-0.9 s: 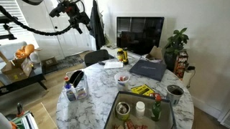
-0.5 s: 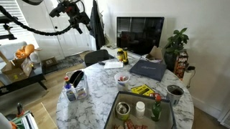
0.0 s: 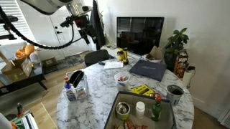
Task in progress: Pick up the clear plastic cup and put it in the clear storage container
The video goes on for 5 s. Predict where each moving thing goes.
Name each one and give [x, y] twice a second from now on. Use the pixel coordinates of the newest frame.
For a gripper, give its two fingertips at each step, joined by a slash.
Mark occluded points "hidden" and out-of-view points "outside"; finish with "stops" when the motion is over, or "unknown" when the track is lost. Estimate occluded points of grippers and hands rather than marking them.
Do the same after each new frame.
clear plastic cup: [122, 81] [122, 81] [122, 81] [122, 81] [122, 81] [122, 81] [122, 81] [122, 81] [123, 81] [122, 79] [115, 66]
gripper: [96, 43]/[90, 44] [96, 66]/[91, 64] [103, 69]/[98, 66] [119, 71]/[114, 67] [118, 67]/[112, 64] [121, 71]/[114, 69] [117, 73]/[113, 72] [120, 73]/[115, 72] [119, 77]/[117, 76] [118, 75]/[118, 75] [112, 61]/[111, 61]

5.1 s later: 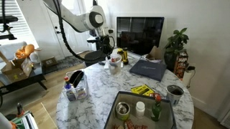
clear plastic cup: [114, 64] [105, 55] [98, 53] [85, 54] [79, 60] [76, 65] [76, 68] [77, 71] [78, 74] [78, 77] [77, 80]
gripper: [110, 59]/[109, 59] [98, 49]/[97, 49] [94, 48]/[93, 48] [74, 50]/[74, 50] [72, 56]/[71, 56] [70, 60]/[69, 61] [70, 63]/[69, 63] [71, 68]/[71, 68] [72, 70]/[72, 70] [72, 73]/[72, 73] [73, 76]/[71, 76]

